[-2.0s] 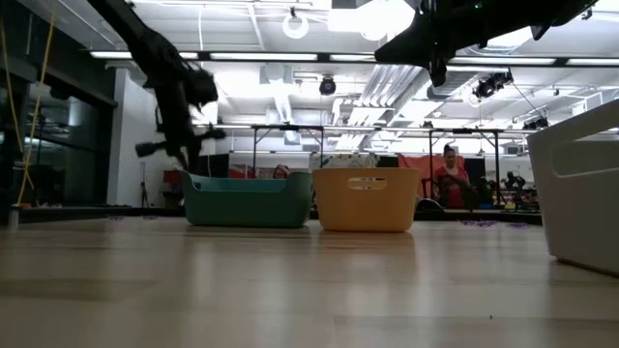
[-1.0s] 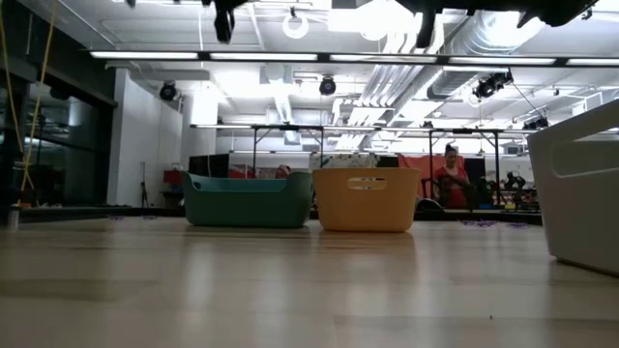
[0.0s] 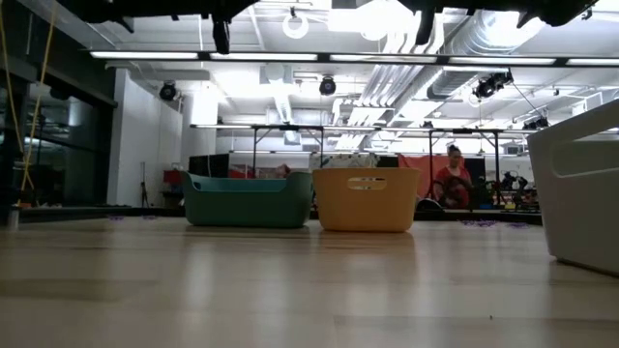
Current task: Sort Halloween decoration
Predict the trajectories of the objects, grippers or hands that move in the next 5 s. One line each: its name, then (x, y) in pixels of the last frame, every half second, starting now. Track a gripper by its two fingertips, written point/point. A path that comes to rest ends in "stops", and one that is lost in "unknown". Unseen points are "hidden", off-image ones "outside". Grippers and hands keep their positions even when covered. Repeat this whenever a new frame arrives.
robot's left gripper: outside (262, 110)/(262, 110) (260, 191)/(260, 191) (260, 203)/(260, 203) (251, 204)/(254, 204) (281, 56)/(285, 49) outside (251, 3)/outside (248, 4)/outside (238, 2)/outside (236, 11)/outside
robot's right gripper: outside outside (371, 9)/(371, 9) (370, 15)/(370, 15) (371, 18)/(371, 18) (372, 1)/(372, 1) outside (372, 1)/(372, 1) (403, 86)/(415, 89) (501, 200)/(524, 196) (503, 222)/(522, 219)

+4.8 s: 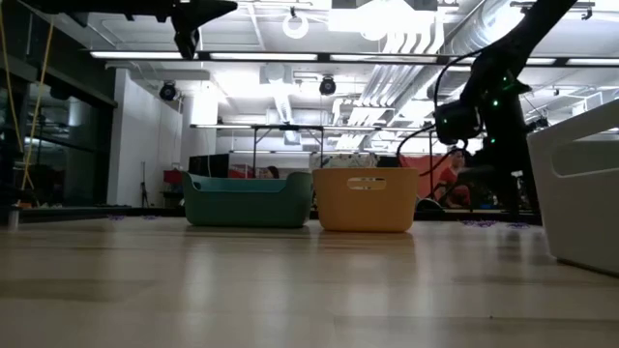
white plastic basket: (592, 189) (592, 189) (592, 189) (592, 189) (592, 189) (592, 189) (592, 189) (592, 189) (593, 189) (571, 175) (556, 195)
purple toy spider: (518, 225) (516, 224) (469, 174) (432, 134) hidden hidden hidden hidden hidden hidden (589, 143)
robot's left gripper: (237, 6)/outside (236, 11)/outside (238, 17)/(237, 4) (238, 16)/(237, 4) (252, 6)/outside (252, 5)/outside (252, 5)/outside (252, 6)/outside (250, 22)/(250, 10) stops
robot's right gripper: (516, 219)/(537, 214) (508, 235)/(522, 232) (512, 208)/(512, 208) (399, 110)/(399, 110) outside outside outside (606, 96)/(606, 96) outside outside (600, 188)/(600, 189)

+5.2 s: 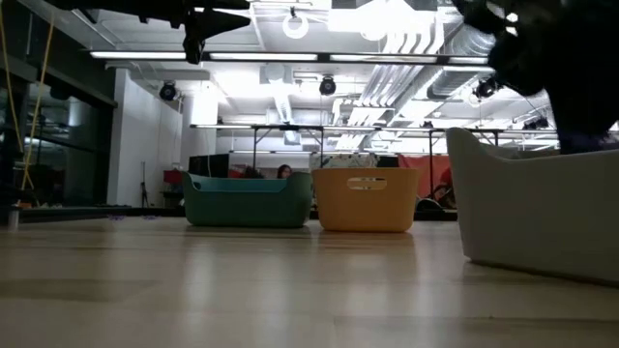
white plastic basket: (551, 206) (551, 206) (551, 206) (558, 206) (582, 201) (611, 183) (615, 174) stops
purple toy spider: (589, 143) (559, 130) hidden hidden hidden hidden hidden hidden hidden hidden hidden
robot's left gripper: (250, 21)/(250, 9) (250, 21)/(250, 9) (250, 21)/(250, 9) (250, 22)/(250, 10) (250, 22)/(250, 10) (250, 22)/(250, 11) (250, 23)/(250, 11) (251, 12)/(251, 0) (252, 9)/outside (251, 16)/(251, 4) (229, 67)/(234, 62)
robot's right gripper: (572, 154)/(572, 154) (524, 129)/(536, 142) (543, 36)/(549, 77) outside outside outside (514, 62)/(514, 62) (385, 36)/(385, 36) (356, 13)/(356, 13) stops

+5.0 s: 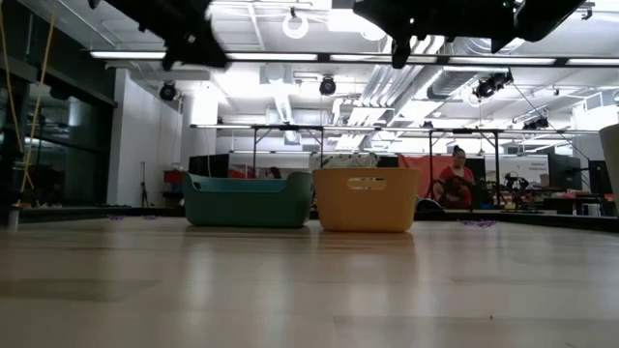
purple toy spider: (116, 217) (116, 217) (116, 217) (116, 217) (116, 216) (153, 169) (230, 48) hidden hidden (290, 4) (289, 4)
robot's left gripper: (229, 67)/(234, 62) (138, 171)/(146, 170) (119, 197)/(126, 199) (110, 212)/(116, 217) (113, 215)/(113, 215) (149, 183)/(149, 183) (240, 24)/(240, 24) outside outside outside outside
robot's right gripper: (354, 9)/(354, 9) (354, 32)/(354, 32) (355, 43)/(355, 43) (358, 58)/(358, 58) (359, 59)/(359, 59) (360, 57)/(360, 57) (353, 29)/(353, 29) outside outside outside/(301, 1) outside/(291, 11)

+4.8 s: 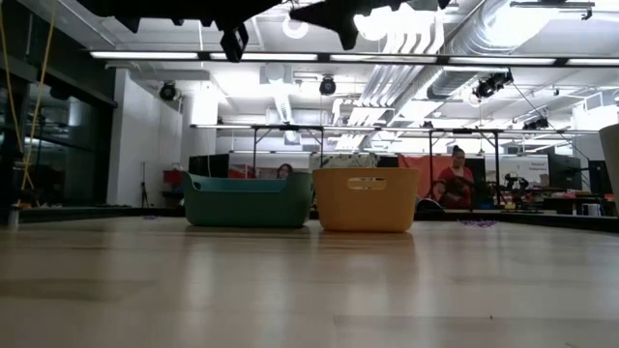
purple toy spider: (289, 4) (289, 4) (310, 11) (379, 31) hidden hidden hidden hidden hidden hidden hidden
robot's left gripper: outside outside (272, 21)/(271, 15) (223, 62)/(224, 52) (233, 56)/(233, 45) (233, 55)/(233, 45) (233, 55)/(233, 45) (233, 55)/(233, 45) (233, 55)/(233, 45) (233, 55)/(233, 45) (247, 23)/(247, 10)
robot's right gripper: outside/(293, 11) outside/(290, 0) outside (387, 35)/(387, 35) (437, 34)/(437, 34) outside outside outside outside outside (355, 20)/(361, 39)

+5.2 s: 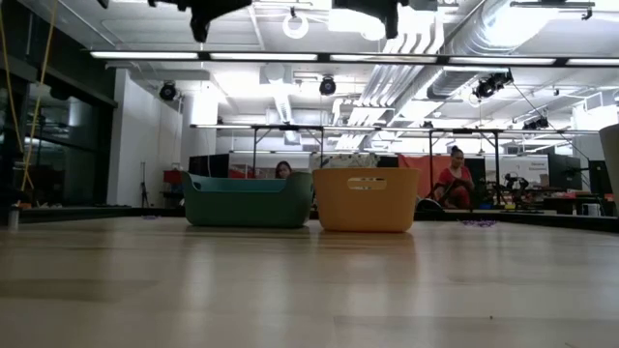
robot's left gripper: (251, 4)/outside outside outside outside outside outside (255, 5)/(255, 5) (255, 5)/(255, 5) (255, 7)/(255, 7) stops
robot's right gripper: outside/(338, 3) outside outside (343, 20)/(343, 20) (469, 153)/(469, 153) (496, 205)/(496, 205) (477, 220)/(480, 221) (468, 223)/(481, 224) (460, 207)/(473, 208) (474, 226)/(487, 227) (479, 223)/(480, 223)

